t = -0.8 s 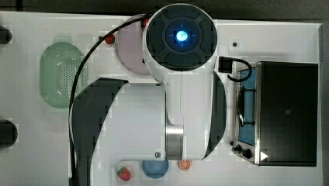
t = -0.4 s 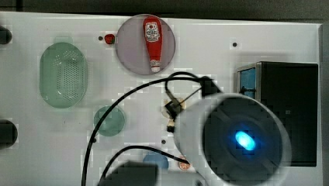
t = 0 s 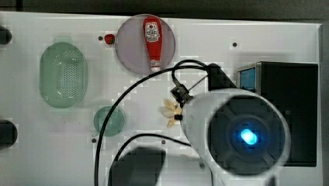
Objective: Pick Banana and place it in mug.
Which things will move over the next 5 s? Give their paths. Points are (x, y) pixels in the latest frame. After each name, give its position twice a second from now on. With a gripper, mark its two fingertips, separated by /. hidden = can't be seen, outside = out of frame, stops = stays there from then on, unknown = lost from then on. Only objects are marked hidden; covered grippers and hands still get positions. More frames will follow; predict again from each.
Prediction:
peeled yellow toy banana: (175, 112) hidden hidden hidden hidden hidden (172, 95) (132, 111) (108, 120) (113, 120) hidden
gripper: (206, 128)/(183, 99) (183, 120)/(165, 102) (179, 122)/(162, 110) (176, 117)/(164, 109) (176, 116)/(168, 112) (181, 118)/(173, 112) (172, 111)/(161, 104) (122, 123)/(111, 116) (93, 127)/(84, 121) (113, 131)/(103, 121) (112, 128)/(96, 112)

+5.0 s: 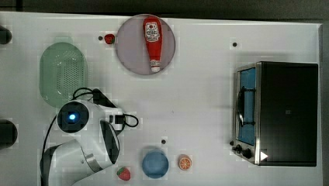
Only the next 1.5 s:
gripper: (113, 129)/(97, 112) (121, 131)/(104, 111) (163, 124)/(147, 95) (212, 126)/(195, 94)

